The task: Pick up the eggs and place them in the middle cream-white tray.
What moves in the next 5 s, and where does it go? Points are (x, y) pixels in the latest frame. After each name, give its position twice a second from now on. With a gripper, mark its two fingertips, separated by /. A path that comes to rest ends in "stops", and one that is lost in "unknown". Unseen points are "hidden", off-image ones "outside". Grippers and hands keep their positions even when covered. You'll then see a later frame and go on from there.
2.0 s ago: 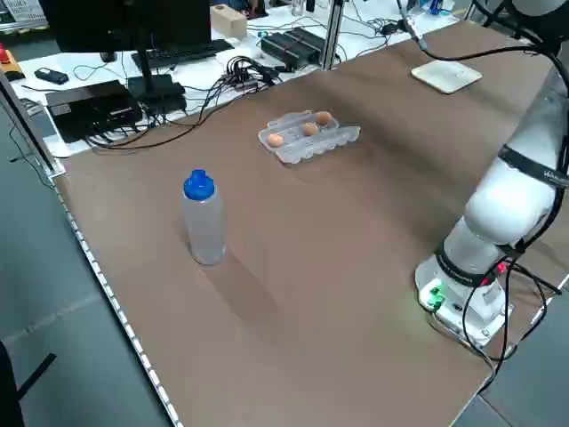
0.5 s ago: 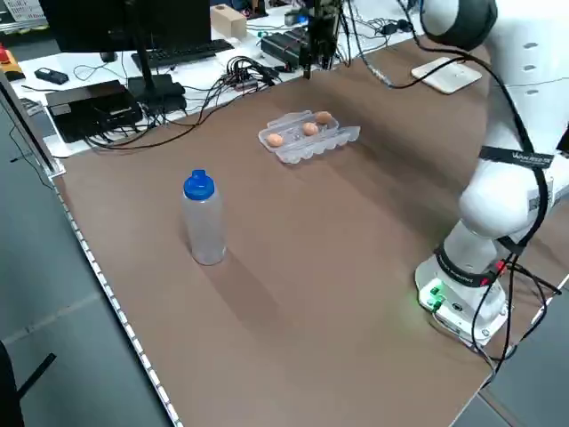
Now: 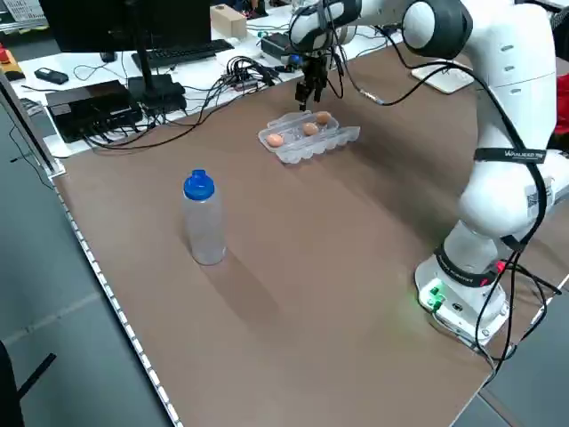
brown egg: (309, 129) (311, 129) (311, 114) (310, 99) (373, 85) (405, 88) (415, 101) stops
left gripper: (301, 110)/(317, 101) (302, 132)/(317, 124) (304, 117)/(315, 110) (306, 103)/(314, 96) (369, 91)/(376, 83) (402, 94)/(408, 86) (414, 107)/(420, 98) (404, 92)/(412, 82) (370, 79)/(380, 69) (317, 83)/(329, 73) (317, 101)/(326, 91)
right gripper: outside outside outside (414, 68)/(425, 61) (421, 72)/(429, 64) (424, 74)/(431, 65) (424, 74)/(431, 65) (424, 69)/(432, 61) (426, 68)/(434, 60) (429, 74)/(435, 66) (423, 89)/(430, 81)

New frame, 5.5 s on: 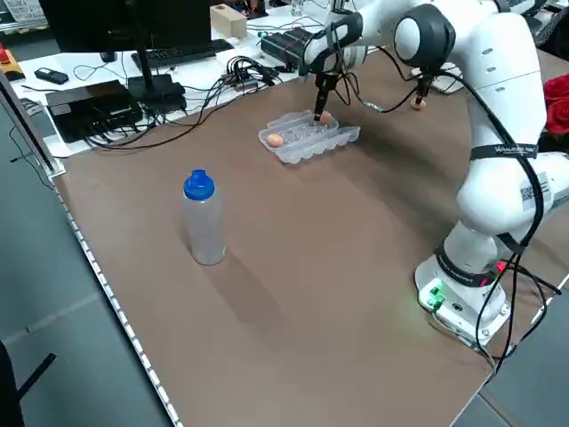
brown egg: (323, 117) (323, 117) (323, 114) (326, 96) (328, 78) (329, 73) (334, 73) (361, 78) (388, 83) (410, 89) (409, 97)
left gripper: (317, 120)/(324, 109) (318, 124)/(324, 112) (320, 123)/(325, 111) (322, 105)/(328, 93) (324, 86)/(330, 76) (325, 80)/(331, 70) (330, 79)/(336, 70) (358, 84)/(365, 76) (386, 90)/(393, 82) (408, 97)/(415, 88) (406, 104)/(414, 95)
right gripper: (417, 104)/(424, 96) (413, 106)/(421, 98) (410, 108)/(418, 100) (413, 109)/(420, 100) (415, 110)/(421, 100) (419, 109)/(424, 98) (424, 105)/(428, 93) (434, 91)/(438, 80) (444, 77)/(448, 67) (452, 66)/(456, 57) (453, 69)/(457, 60)

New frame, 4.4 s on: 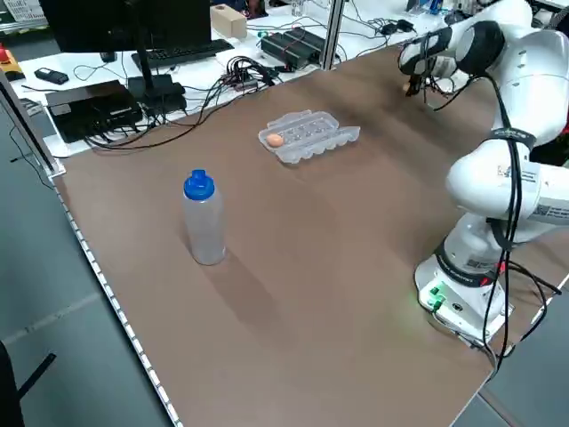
brown egg: (275, 140) (275, 140) (275, 140) (275, 140) (275, 140) (275, 140) (275, 140) (275, 140) (275, 140) (282, 126) (295, 102)
left gripper: (408, 95)/(415, 86) (407, 103)/(414, 94) (405, 98)/(414, 89) (378, 94)/(386, 84) (334, 92)/(341, 82) (301, 101)/(306, 89) (281, 123)/(286, 111) (270, 139)/(276, 127) (273, 143)/(278, 131) (283, 131)/(287, 120) (296, 108)/(300, 97)
right gripper: (452, 66)/(456, 57) (452, 69)/(457, 59) (451, 69)/(459, 60) (450, 66)/(459, 56) (448, 60)/(457, 51) (441, 62)/(450, 53) (427, 74)/(435, 65) (415, 85)/(423, 76) (407, 92)/(418, 85) (407, 96)/(417, 88) (411, 96)/(419, 88)

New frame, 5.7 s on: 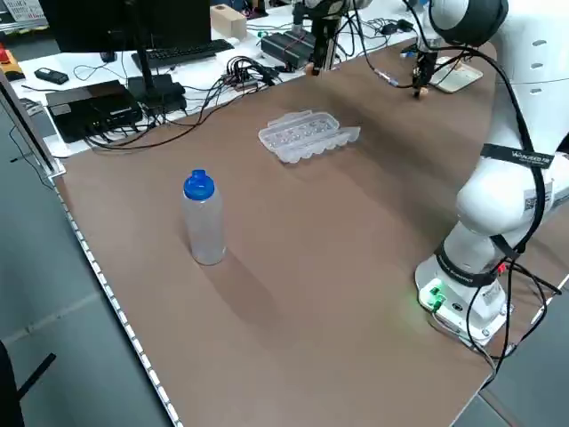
brown egg: (421, 91) (440, 67) hidden hidden hidden hidden hidden hidden hidden (450, 67) (450, 67)
brown egg: (312, 69) (334, 64) (356, 67) (378, 76) (400, 85) (404, 91) (407, 97) (410, 100) stops
left gripper: (315, 75)/(318, 65) (338, 70)/(341, 60) (360, 73)/(363, 63) (381, 81)/(385, 72) (403, 90)/(407, 80) (406, 96)/(410, 87) (409, 103)/(414, 93) (409, 102)/(415, 93) (394, 85)/(401, 76) (367, 57)/(376, 48) (338, 36)/(347, 23)
right gripper: (416, 97)/(423, 87) (436, 74)/(442, 64) (445, 66)/(450, 56) (446, 68)/(451, 59) (447, 70)/(453, 61) (447, 71)/(453, 62) (447, 72)/(453, 62) (445, 72)/(453, 62) (439, 72)/(448, 63) (429, 74)/(439, 65) (418, 79)/(428, 70)

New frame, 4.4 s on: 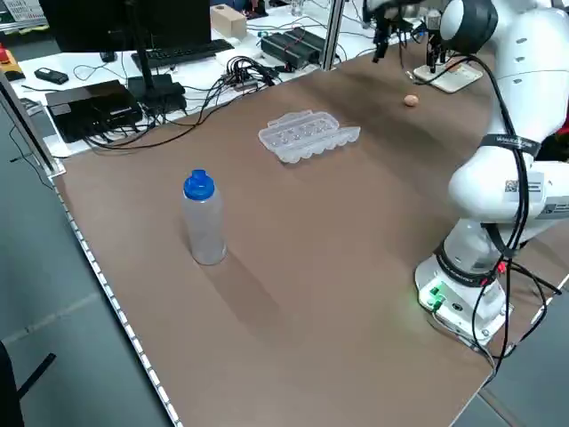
left gripper: (374, 62)/(383, 54) (338, 36)/(347, 23) outside outside outside (322, 10)/(347, 3) (322, 15)/(347, 8) (320, 14)/(346, 7) (319, 13)/(344, 6) (317, 11)/(343, 3) (316, 9)/(341, 1)
right gripper: (432, 73)/(442, 63) (418, 79)/(429, 70) (417, 81)/(425, 70) (417, 82)/(421, 70) (416, 91)/(410, 81) (416, 98)/(403, 88) (417, 100)/(404, 90) (415, 99)/(404, 88) stops

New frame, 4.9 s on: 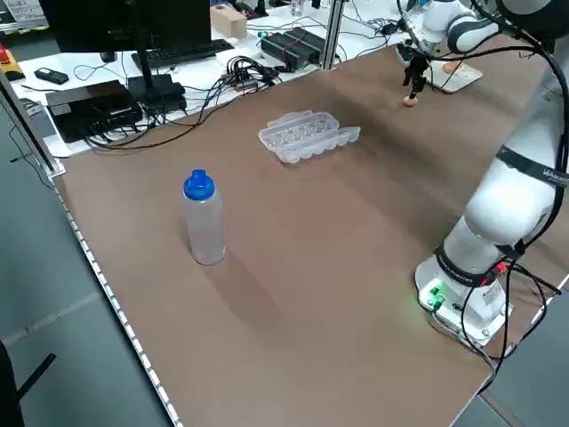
brown egg: (411, 101) (411, 101) (410, 101) (412, 95) (414, 90) (426, 73) (439, 60) (439, 64) (440, 69) stops
left gripper: (316, 8)/(341, 1) (316, 12)/(341, 4) (309, 14)/(335, 5) (307, 14)/(332, 5) stops
right gripper: (412, 99)/(405, 86) (411, 105)/(404, 91) (413, 109)/(405, 95) (413, 103)/(409, 90) (413, 98)/(414, 86) (423, 80)/(428, 68) (434, 66)/(440, 55) (435, 71)/(441, 60) (435, 75)/(442, 65) stops

